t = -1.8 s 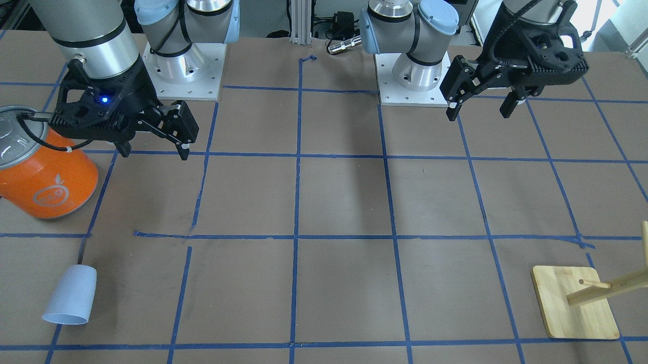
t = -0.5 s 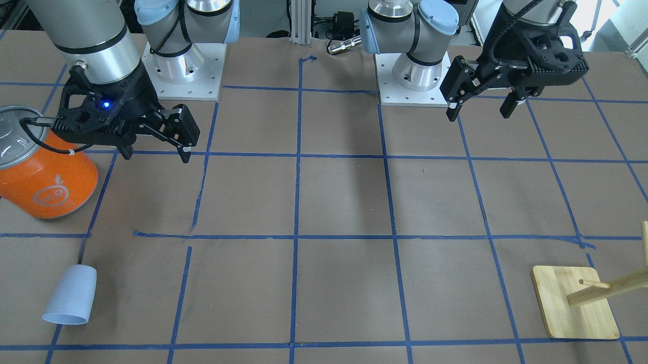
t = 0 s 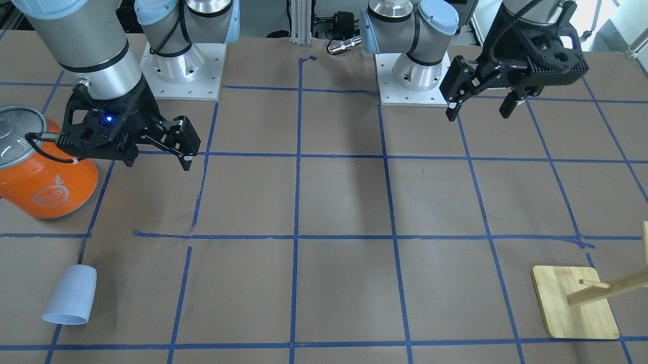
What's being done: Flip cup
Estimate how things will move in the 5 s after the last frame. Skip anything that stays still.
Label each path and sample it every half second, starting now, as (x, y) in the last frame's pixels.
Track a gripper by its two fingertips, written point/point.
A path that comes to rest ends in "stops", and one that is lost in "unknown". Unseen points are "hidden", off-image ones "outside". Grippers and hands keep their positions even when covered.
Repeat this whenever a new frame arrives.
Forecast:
light blue cup: (71, 295) (71, 295) (71, 295) (71, 295) (71, 295) (71, 295) (71, 295) (73, 297) (76, 299) (155, 296) (256, 289)
robot's right gripper: (187, 166)/(135, 163) (186, 169)/(134, 165) (185, 170)/(134, 165) (143, 188)/(94, 181) (102, 246)/(55, 239) (101, 284)/(58, 276) (99, 288)/(57, 283) (100, 294)/(59, 290) (97, 303)/(62, 300) (160, 304)/(119, 310) (266, 272)/(237, 294)

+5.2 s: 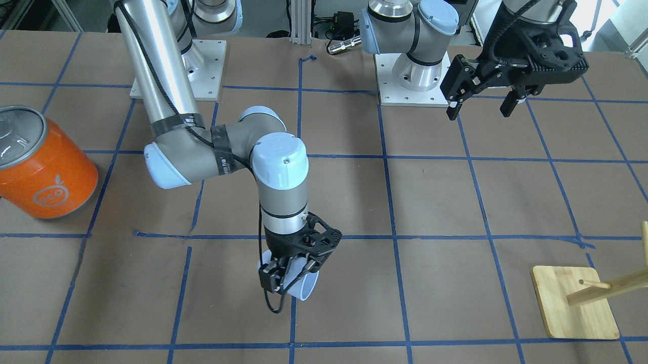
light blue cup: (292, 276) (312, 268) (332, 259) (336, 258) (336, 258) (335, 260) (334, 262) stops
robot's left gripper: (501, 114)/(452, 117) (501, 114)/(452, 117) (501, 114)/(452, 117) (501, 114)/(452, 117) (501, 114)/(452, 117) (501, 114)/(452, 117) (501, 114)/(452, 117) (501, 114)/(452, 117) (499, 119)/(450, 121) (457, 171)/(415, 170) (418, 218)/(383, 216)
robot's right gripper: (299, 264)/(278, 290) (336, 253)/(332, 280) (339, 248)/(338, 274) (337, 251)/(336, 276) (337, 248)/(336, 273) (335, 246)/(334, 272) (335, 236)/(333, 267) (305, 235)/(287, 267) (222, 254)/(169, 268) (153, 207)/(99, 200) (151, 170)/(102, 154)

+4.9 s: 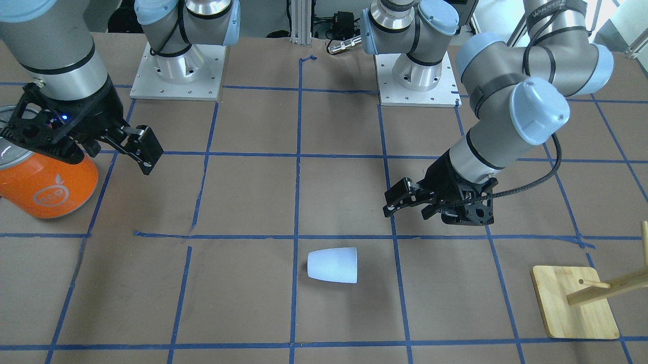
light blue cup: (333, 266) (333, 266) (333, 266) (332, 266) (346, 271) (379, 282) (412, 294) (439, 298) (457, 292) (467, 289) (467, 289)
robot's left gripper: (422, 214)/(387, 212) (385, 243)/(356, 238) (367, 256)/(344, 250) (351, 257)/(335, 252) (342, 255)/(334, 253) (341, 258)/(339, 257) (375, 280)/(374, 280) (444, 285)/(442, 285) (459, 275)/(457, 275) (467, 275)/(452, 273) (493, 252)/(445, 247)
robot's right gripper: (148, 171)/(98, 155) (177, 172)/(128, 158) (181, 179)/(133, 165) (193, 171)/(144, 160) stops

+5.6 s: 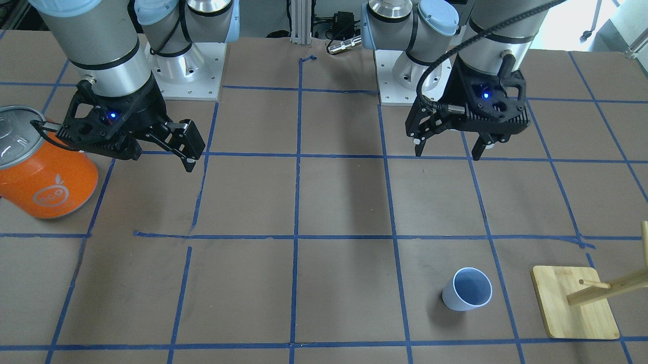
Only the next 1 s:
robot's left gripper: (471, 158)/(419, 155) (450, 147)/(399, 147) (446, 147)/(395, 147)

